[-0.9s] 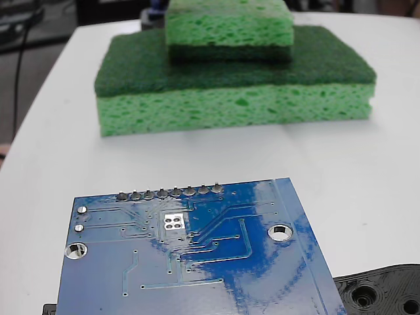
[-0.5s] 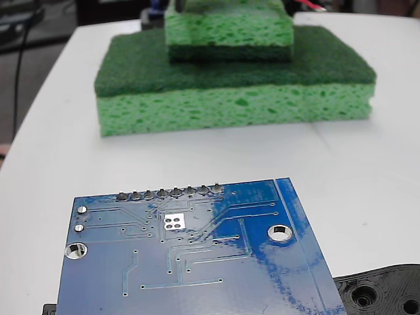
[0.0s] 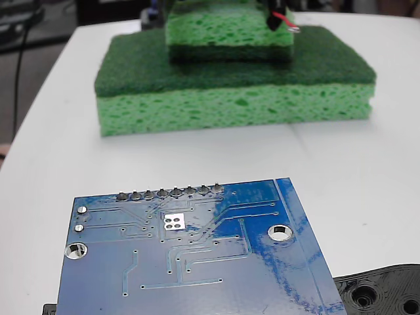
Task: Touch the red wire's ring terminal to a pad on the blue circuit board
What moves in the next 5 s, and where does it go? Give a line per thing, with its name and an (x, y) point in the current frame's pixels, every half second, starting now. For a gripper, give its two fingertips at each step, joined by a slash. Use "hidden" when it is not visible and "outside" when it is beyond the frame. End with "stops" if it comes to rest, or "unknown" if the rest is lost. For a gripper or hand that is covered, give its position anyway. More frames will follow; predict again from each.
red wire with ring terminal: (286, 22) (285, 22) hidden hidden hidden hidden (194, 60) (192, 81) (190, 107) (188, 132) (184, 155)
black robot gripper: (163, 28)/(274, 29) (162, 28)/(273, 29) outside outside outside outside (25, 72)/(192, 49) (26, 85)/(191, 63) (28, 103)/(190, 81) (29, 120)/(188, 99) (28, 138)/(184, 117)

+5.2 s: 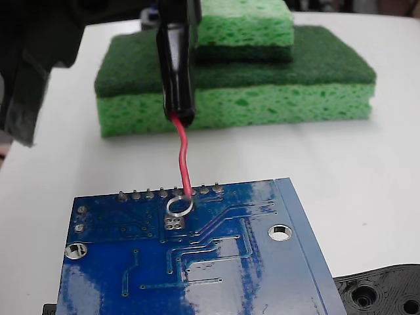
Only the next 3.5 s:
red wire with ring terminal: (182, 165) (180, 176) (177, 150) (173, 98) hidden hidden hidden (289, 20)
black robot gripper: (28, 145)/(182, 125) (29, 154)/(180, 134) (23, 134)/(177, 112) (13, 95)/(175, 70) outside outside outside (164, 33)/(276, 28)

